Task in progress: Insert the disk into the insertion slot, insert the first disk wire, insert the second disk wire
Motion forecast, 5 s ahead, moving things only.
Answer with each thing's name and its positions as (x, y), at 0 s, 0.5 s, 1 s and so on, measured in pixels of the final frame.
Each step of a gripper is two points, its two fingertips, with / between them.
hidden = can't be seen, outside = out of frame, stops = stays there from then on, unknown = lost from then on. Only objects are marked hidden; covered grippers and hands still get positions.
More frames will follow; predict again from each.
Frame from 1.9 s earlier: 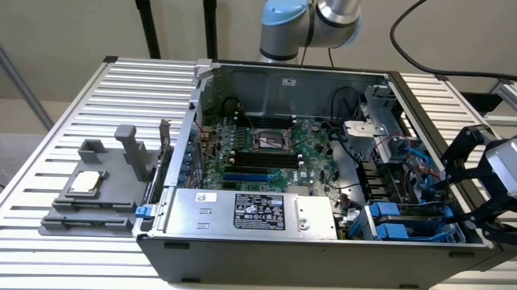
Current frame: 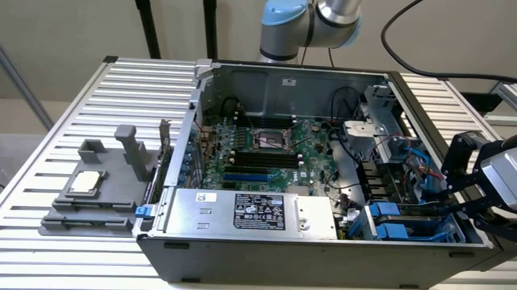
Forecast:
gripper: (438, 193)/(446, 208) (439, 197)/(444, 205) (439, 198)/(442, 203) (434, 194)/(437, 199) (422, 195)/(425, 200) (418, 197)/(421, 202) (420, 198)/(423, 203) (422, 199)/(424, 204) (424, 201)/(426, 206) (425, 204)/(427, 209) (421, 199)/(423, 204)

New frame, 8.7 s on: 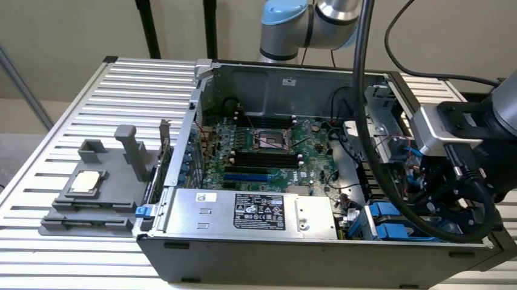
gripper: (421, 200)/(423, 204) (421, 200)/(423, 205) (421, 202)/(422, 206) (420, 203)/(422, 207) (421, 203)/(423, 208) (426, 195)/(429, 205) (432, 191)/(436, 201) (419, 194)/(423, 204) (404, 194)/(407, 204) stops

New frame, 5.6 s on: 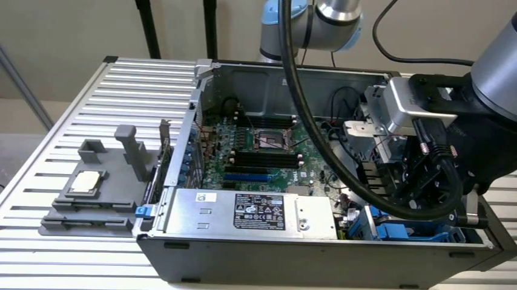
gripper: (404, 194)/(407, 204) (403, 187)/(406, 197) (406, 179)/(409, 190) (412, 168)/(420, 190) (411, 171)/(420, 193) (411, 174)/(419, 196) (412, 179)/(419, 196) (413, 182)/(419, 197) (414, 186)/(418, 195) (413, 191)/(415, 195) (411, 196)/(413, 200)

